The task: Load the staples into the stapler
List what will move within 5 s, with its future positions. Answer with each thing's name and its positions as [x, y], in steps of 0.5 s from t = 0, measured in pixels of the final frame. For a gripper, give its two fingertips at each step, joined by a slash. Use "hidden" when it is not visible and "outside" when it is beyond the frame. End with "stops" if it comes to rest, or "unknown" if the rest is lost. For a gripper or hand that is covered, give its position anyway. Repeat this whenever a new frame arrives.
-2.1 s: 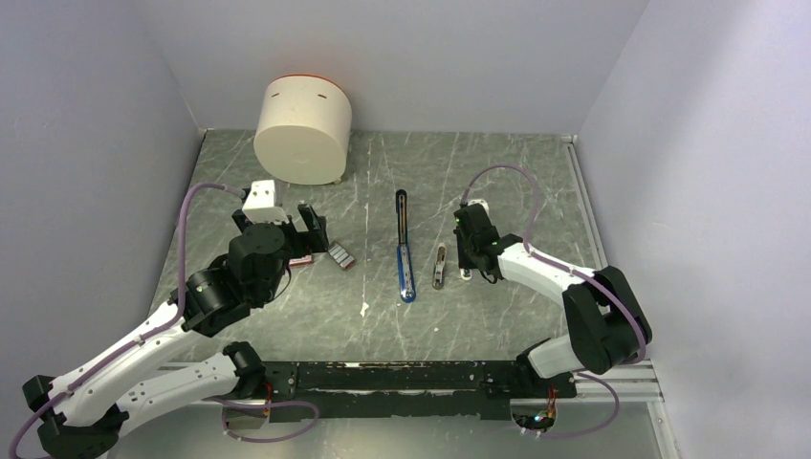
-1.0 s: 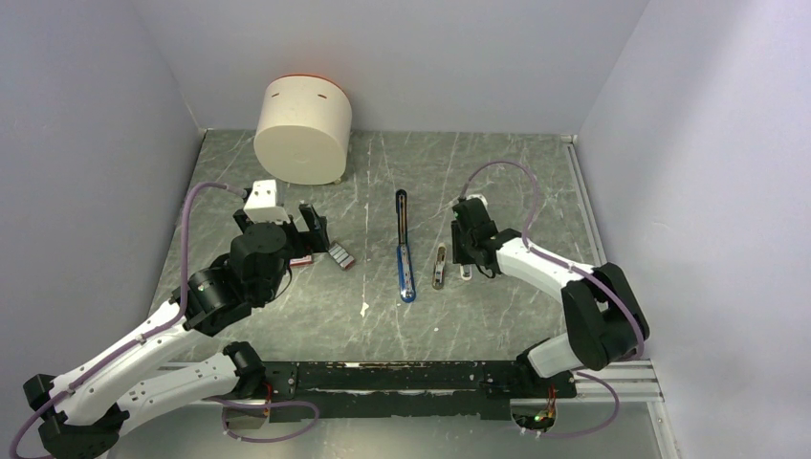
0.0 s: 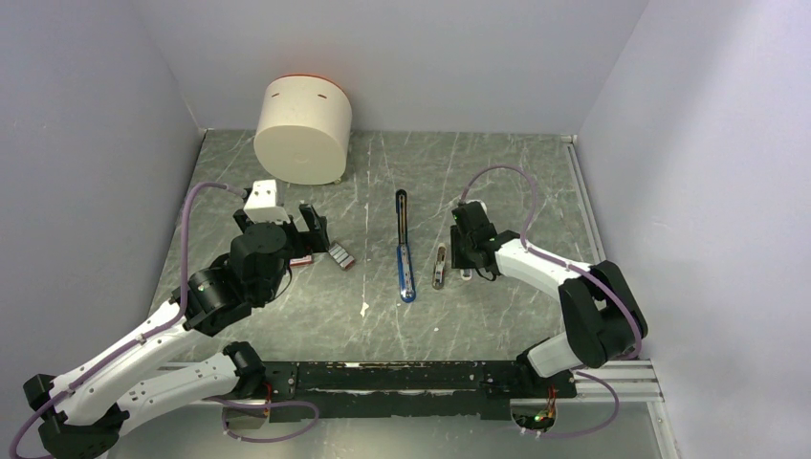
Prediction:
large blue stapler: [404, 246] [404, 246] [404, 246] [404, 246] [404, 246] [404, 246] [401, 248] [397, 250] [397, 252] [397, 257] [399, 262]
robot's left gripper: [282, 220]/[323, 217] [283, 221]/[324, 217] [330, 256]/[358, 255] [357, 289]/[383, 285] [361, 287]/[386, 284] [363, 292]/[386, 289] [384, 293]/[392, 293] [389, 296]/[393, 296] stops
robot's right gripper: [455, 261]/[464, 260] [457, 252]/[467, 253] [432, 236]/[453, 236] [396, 207]/[424, 206] [388, 190]/[412, 190] [398, 195]/[407, 195] [398, 198]/[407, 198] [395, 199]/[404, 200] [393, 201]/[402, 201] [388, 210]/[397, 209] [394, 219]/[404, 218]

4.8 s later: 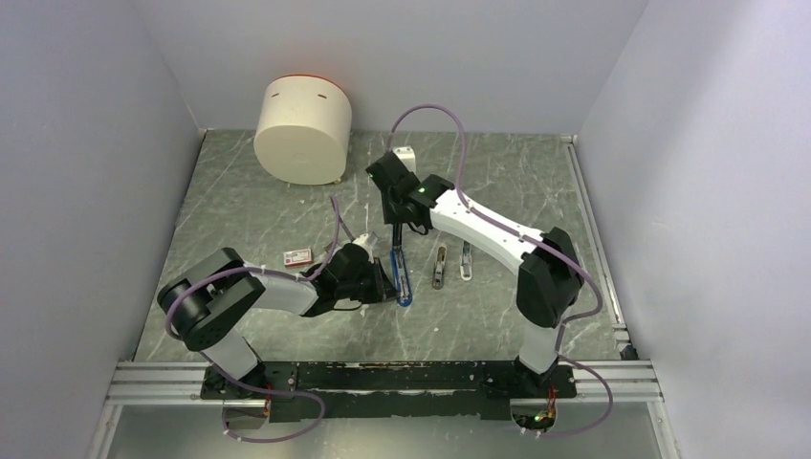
large blue stapler: [399, 260] [400, 266] [400, 272] [400, 276] [400, 278] [402, 278] [403, 280] [401, 277] hidden hidden hidden
robot's left gripper: [394, 297]/[397, 296] [396, 297]/[398, 296] [396, 297]/[398, 296] [396, 297]/[398, 296] [395, 297]/[398, 296] [391, 298]/[394, 297] [372, 300]/[376, 299] [356, 297]/[361, 296] [344, 284]/[350, 283] [327, 249]/[337, 247] [325, 253]/[336, 251]
robot's right gripper: [392, 215]/[401, 214] [394, 227]/[404, 226] [395, 235]/[404, 233] [397, 249]/[407, 247] [400, 271]/[410, 269] [400, 287]/[410, 284] [402, 295]/[411, 293] [399, 293]/[409, 291] [386, 286]/[410, 281] [390, 298]/[413, 293] [390, 296]/[404, 293]

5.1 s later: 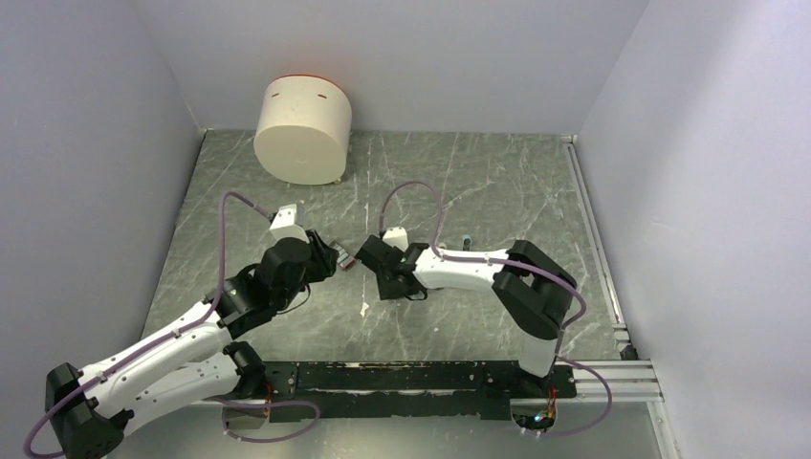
robot's left gripper: [325, 253]/[336, 251] [326, 253]/[339, 251] [328, 252]/[353, 249] [346, 246]/[370, 247] [366, 261]/[387, 263] [421, 282]/[425, 283] [426, 286]/[431, 286] [415, 275]/[420, 275] [421, 273]/[425, 273] stops
robot's right gripper: [388, 292]/[402, 290] [373, 269]/[393, 267] [416, 218]/[439, 222] [437, 237]/[453, 239] [440, 246]/[447, 246] [440, 246]/[447, 247] [439, 242]/[446, 242] stops

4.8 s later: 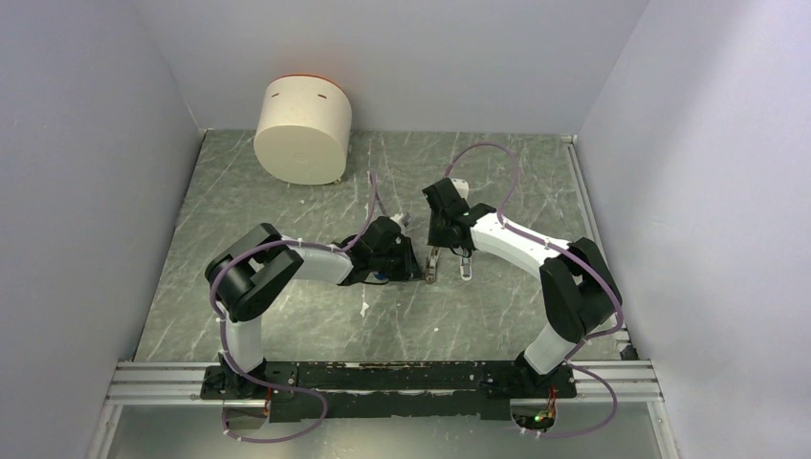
small beige stapler: [432, 262] [431, 262] [431, 261] [431, 264] [430, 267] [430, 269] [428, 269] [428, 269] [427, 267] [424, 265] [412, 258]
robot's left gripper: [422, 277]/[424, 277] [422, 272]/[426, 272] [422, 278]/[425, 278] [423, 277]/[425, 277] [423, 277]/[424, 276] [422, 276]/[424, 276] [418, 277]/[420, 277] [414, 274]/[417, 274] [405, 255]/[410, 255] [384, 247]/[391, 246] [379, 249]/[387, 248]
robot's right gripper: [433, 240]/[440, 241] [433, 239]/[440, 240] [432, 239]/[439, 240] [430, 242]/[437, 243] [428, 254]/[436, 254] [428, 265]/[435, 265] [427, 270]/[434, 270] [427, 271]/[434, 271] [419, 264]/[437, 264] [417, 269]/[432, 269] [401, 256]/[412, 256]

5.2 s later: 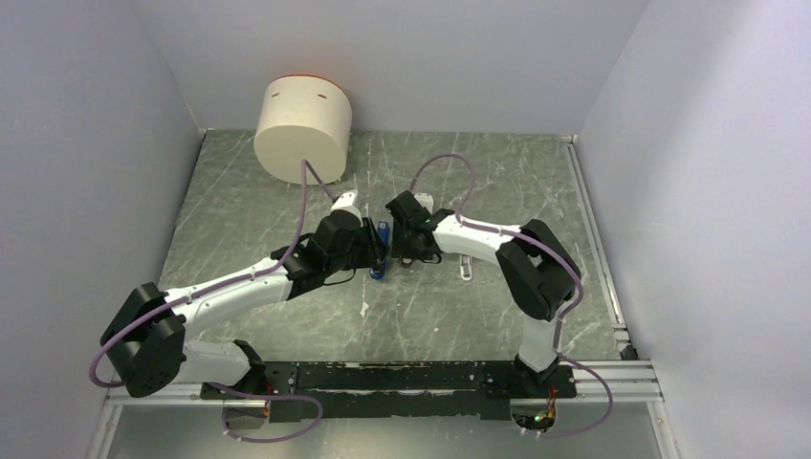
small light blue stapler: [466, 257] [466, 257] [466, 257] [466, 257] [465, 257] [459, 253] [451, 253] [446, 254] stops
robot's left gripper: [378, 250]/[388, 249] [381, 252]/[393, 251] [389, 249]/[401, 249] [393, 251]/[405, 251] [397, 257]/[411, 257] [415, 260]/[425, 261] [430, 262]/[438, 263] [431, 272]/[436, 273] stops
robot's right gripper: [397, 254]/[415, 256] [447, 214]/[475, 220] [463, 234]/[484, 235] [462, 239]/[474, 239] [463, 240]/[470, 240] [459, 233]/[466, 233] [453, 234]/[460, 235] [449, 235]/[456, 237] [448, 235]/[454, 237] [447, 239]/[453, 240] [444, 247]/[451, 249]

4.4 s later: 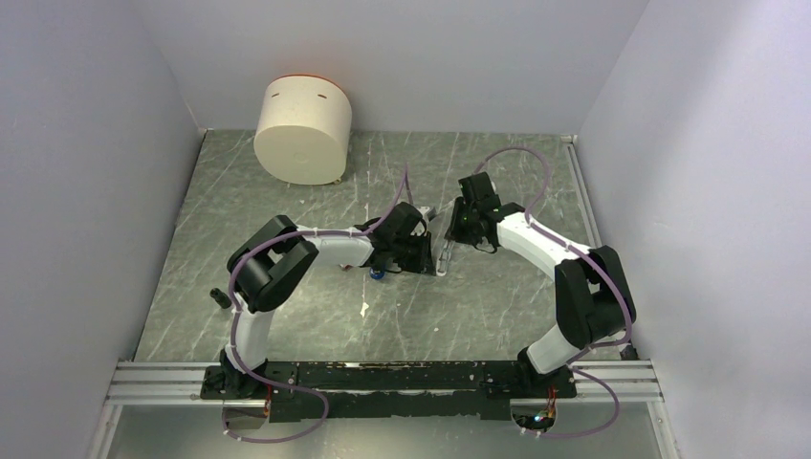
robot's left gripper: [433, 274]/[435, 275] [432, 272]/[435, 273] [427, 275]/[435, 276] [431, 275]/[434, 276] [431, 275]/[433, 276] [431, 275]/[433, 275] [427, 268]/[430, 268] [412, 242]/[415, 242] [394, 235]/[398, 235] [387, 228]/[391, 229] [367, 222]/[382, 223]
robot's right gripper: [447, 237]/[453, 238] [444, 248]/[451, 249] [446, 239]/[453, 240] [445, 238]/[452, 240] [441, 241]/[447, 243] [436, 265]/[443, 266] [434, 269]/[441, 270] [433, 270]/[440, 271] [433, 269]/[440, 270] [430, 258]/[445, 260] [430, 248]/[449, 251]

